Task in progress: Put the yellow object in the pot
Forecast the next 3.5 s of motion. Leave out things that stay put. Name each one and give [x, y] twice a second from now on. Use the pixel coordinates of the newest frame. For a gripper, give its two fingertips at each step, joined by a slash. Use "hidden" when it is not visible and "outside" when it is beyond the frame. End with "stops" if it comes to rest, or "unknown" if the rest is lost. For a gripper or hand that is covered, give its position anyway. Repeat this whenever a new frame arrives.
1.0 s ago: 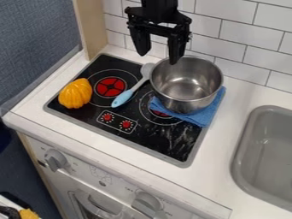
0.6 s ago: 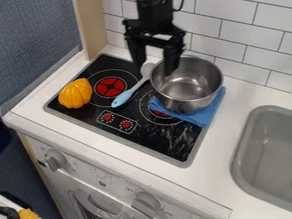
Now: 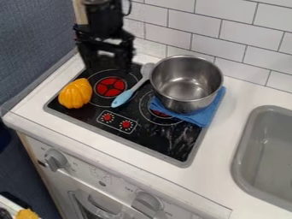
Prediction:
yellow ridged toy squash: [75, 94] [75, 94] [75, 94] [75, 94] [79, 96] [114, 83] [150, 69] [178, 59]
black robot gripper: [91, 69]/[123, 73] [80, 66]/[109, 72] [67, 69]/[92, 82] [65, 86]/[91, 98] [70, 94]/[91, 106] [105, 82]/[126, 93] [140, 71]/[162, 80] [167, 62]/[190, 69]

